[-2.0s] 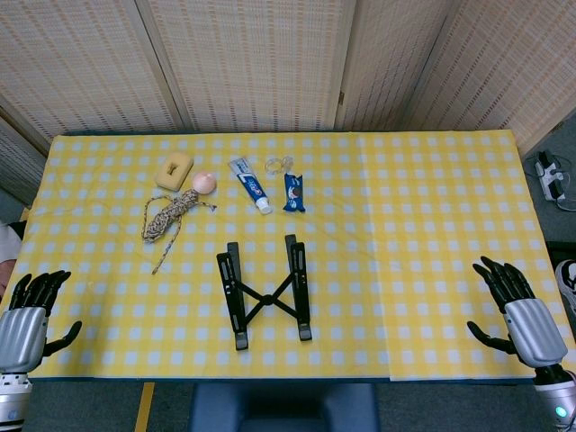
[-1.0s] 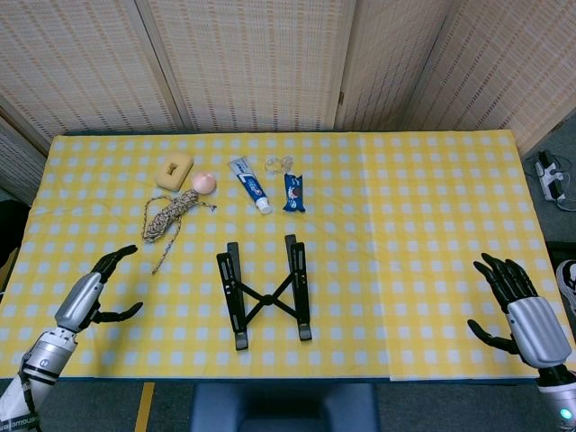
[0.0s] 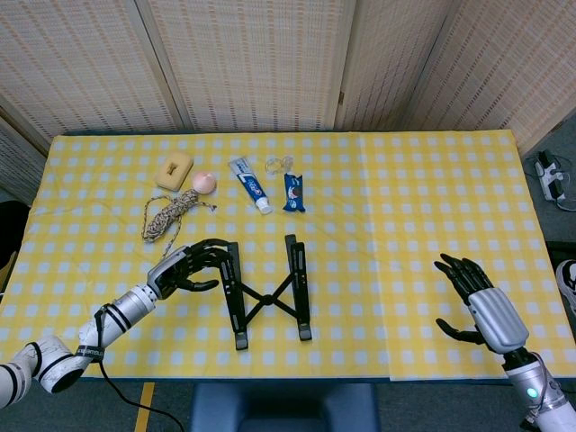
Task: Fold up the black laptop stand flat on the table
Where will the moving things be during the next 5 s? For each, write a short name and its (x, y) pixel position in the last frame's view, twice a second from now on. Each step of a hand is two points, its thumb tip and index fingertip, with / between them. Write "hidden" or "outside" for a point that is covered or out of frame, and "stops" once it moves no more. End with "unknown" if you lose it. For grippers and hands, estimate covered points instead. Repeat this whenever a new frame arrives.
black folding laptop stand: (266, 293) (268, 298) (268, 300) (268, 300) (268, 300) (268, 300) (272, 302) (276, 305) stops
left robot hand: (218, 283)/(230, 257) (215, 311)/(236, 291) (203, 334)/(229, 311) (202, 337)/(228, 314) (200, 331)/(224, 310) (201, 328)/(226, 308) (202, 326)/(225, 306) (202, 326)/(226, 302) (199, 333)/(224, 291) (205, 343)/(225, 299) (229, 345)/(246, 301)
right robot hand: (437, 320)/(435, 263) (402, 324)/(393, 267) (354, 331)/(337, 272) (304, 329)/(284, 285) (298, 336)/(278, 300) (302, 329)/(286, 303) (304, 333)/(290, 311) (306, 344)/(293, 318) (311, 368)/(290, 320) (309, 375)/(285, 319) (314, 384)/(287, 325)

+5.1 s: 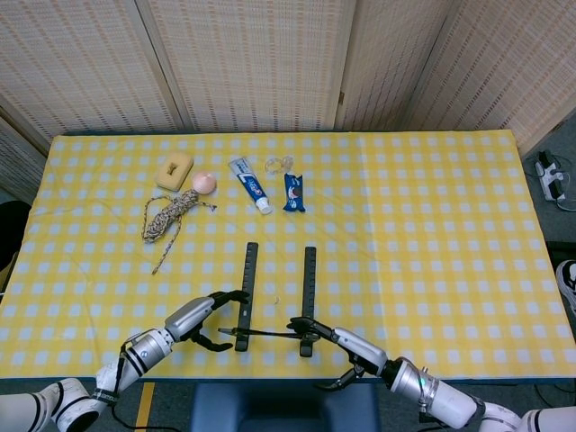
left robot hand: (232, 346)/(248, 301) (240, 335)/(252, 293) (237, 337)/(251, 306) (233, 332)/(244, 315) (241, 334)/(248, 321) (241, 334)/(247, 322) (241, 334)/(247, 324) (240, 336)/(247, 326) (230, 334)/(244, 306) (214, 323)/(230, 288) (201, 310)/(215, 272)
right robot hand: (314, 385)/(287, 326) (318, 392)/(289, 330) (318, 385)/(291, 325) (318, 380)/(292, 321) (320, 377)/(296, 319) (322, 377)/(299, 318) (324, 375)/(301, 317) (327, 377)/(303, 317) (324, 377)/(301, 316) (313, 373)/(292, 312) (304, 346)/(291, 285)

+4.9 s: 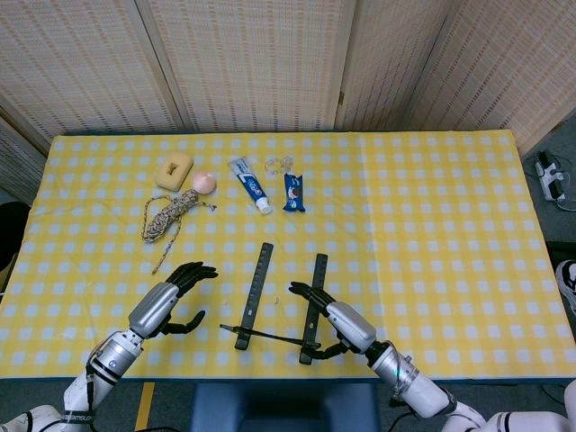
left robot hand: (203, 312)/(218, 274) (189, 293)/(199, 253) (189, 284)/(200, 244) (211, 280)/(229, 239) (231, 279)/(253, 236) (245, 281)/(267, 238) (249, 282)/(271, 238) (250, 282)/(271, 238) (252, 284)/(272, 239) (257, 289)/(276, 244) (260, 293)/(279, 247)
right robot hand: (302, 350)/(289, 289) (311, 321)/(308, 262) (346, 286)/(358, 228) (354, 318)/(338, 270) (351, 320)/(326, 287) (334, 315)/(314, 293) (326, 316)/(307, 295) (320, 316)/(302, 298) (312, 317)/(294, 300) (300, 316)/(283, 300) (294, 314)/(276, 299)

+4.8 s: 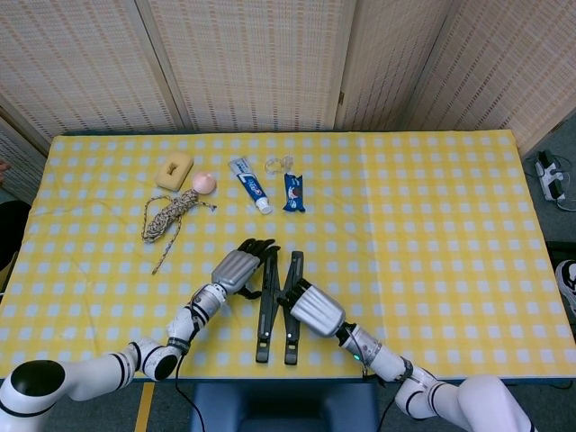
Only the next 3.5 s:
left robot hand: (261, 293)/(280, 247) (259, 293)/(277, 246) (228, 280)/(241, 229) (219, 281)/(230, 230) (211, 282)/(221, 230) (209, 281)/(218, 229) (200, 276)/(209, 224) (186, 269)/(195, 218)
right robot hand: (294, 314)/(277, 299) (293, 314)/(275, 299) (284, 324)/(257, 311) (278, 324)/(256, 312) (273, 324)/(255, 312) (272, 322)/(258, 311) (277, 312)/(260, 296) (284, 299)/(261, 277)

